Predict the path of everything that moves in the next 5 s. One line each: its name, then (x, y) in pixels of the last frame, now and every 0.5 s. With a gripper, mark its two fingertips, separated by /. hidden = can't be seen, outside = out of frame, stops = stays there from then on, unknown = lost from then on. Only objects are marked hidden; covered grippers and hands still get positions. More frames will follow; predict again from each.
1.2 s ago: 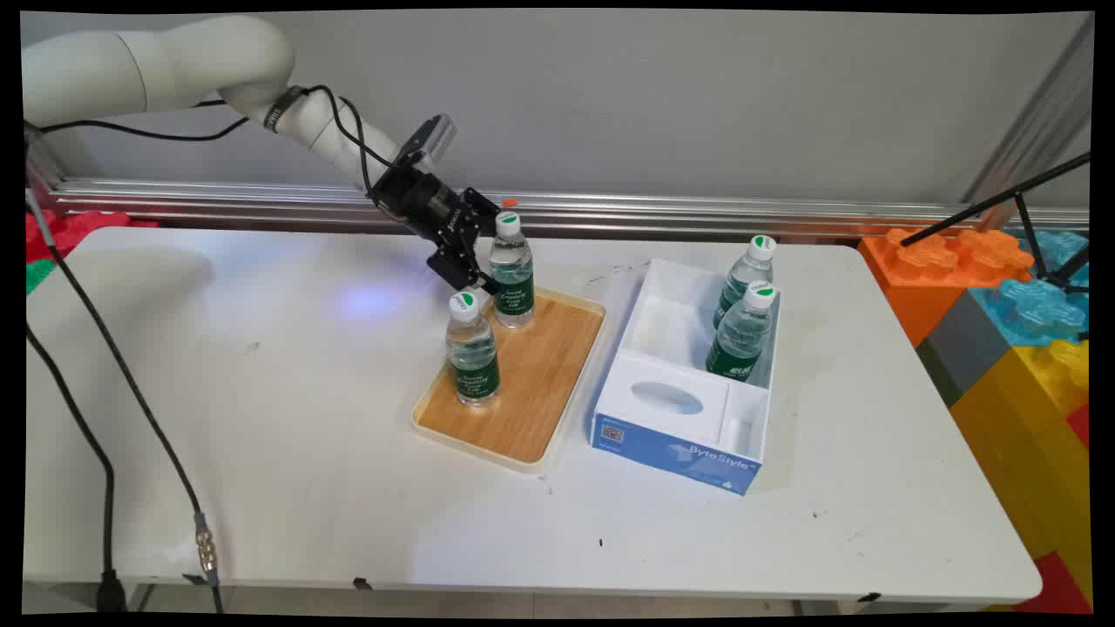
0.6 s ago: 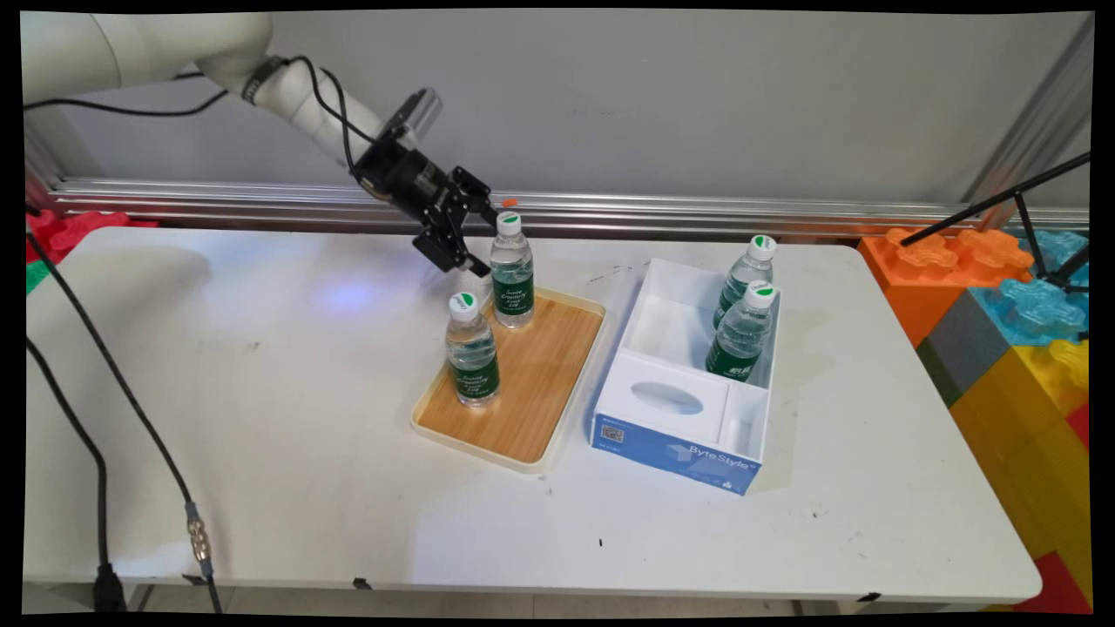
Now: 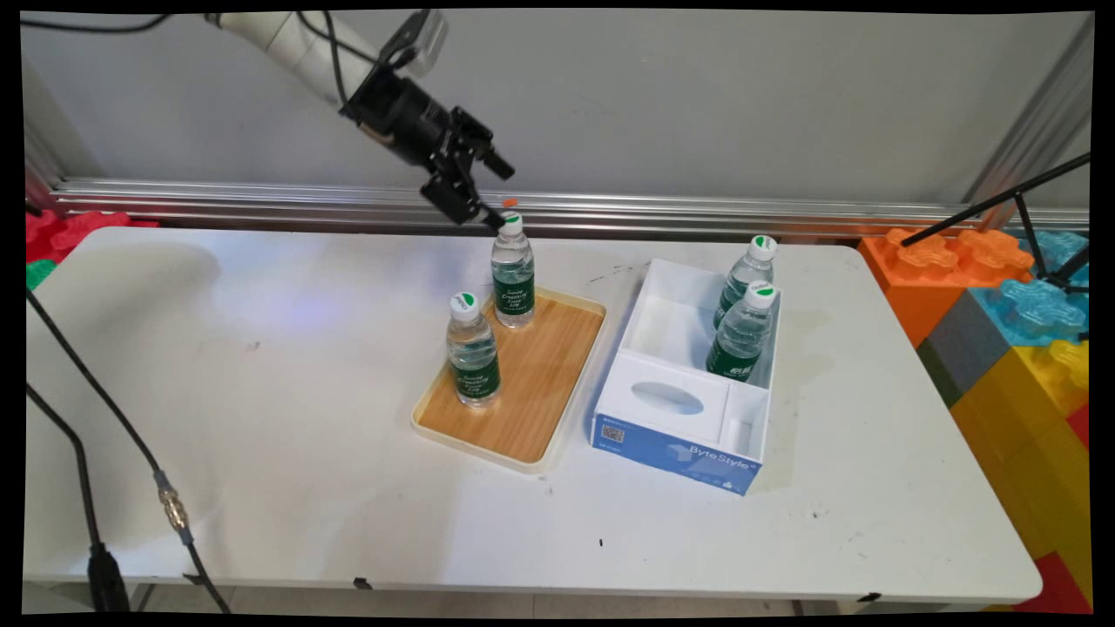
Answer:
water bottle with green label: (740, 338) (740, 338) (740, 338) (740, 338) (740, 338) (740, 338) (745, 330) (762, 303) (761, 235) (700, 205) (614, 232)
black robot gripper: (500, 223)/(510, 174) (567, 217)/(557, 165) (635, 288)/(613, 229) (708, 342)/(690, 285) (751, 359)/(737, 300) (763, 365)/(753, 310) (763, 351)/(759, 318) (790, 326)/(781, 291) (796, 259)/(785, 222) (730, 229)/(721, 189) (632, 262)/(628, 219)

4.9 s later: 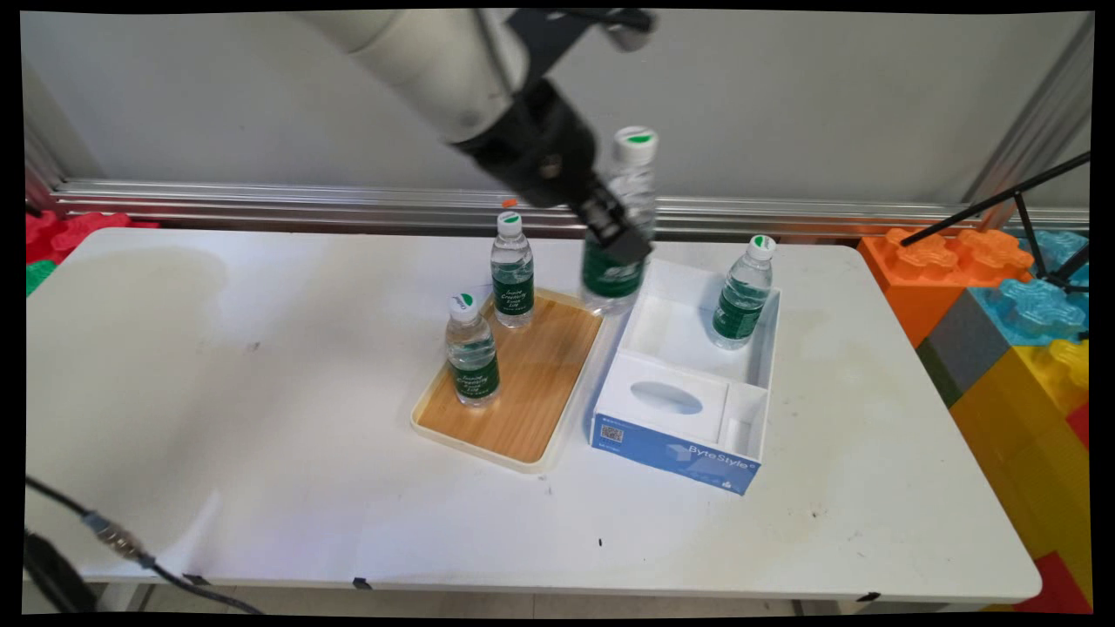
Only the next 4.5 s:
water bottle with green label: (620, 225) (571, 283) (521, 341) (526, 358) (531, 375) (535, 386) (536, 384) (532, 377) (528, 374) (525, 383)
black robot gripper: (639, 254)/(634, 211) (584, 312)/(586, 269) (528, 369)/(538, 327) (534, 388)/(543, 344) (540, 406)/(548, 360) (544, 417)/(551, 370) (545, 412)/(551, 365) (544, 403)/(546, 358) stops

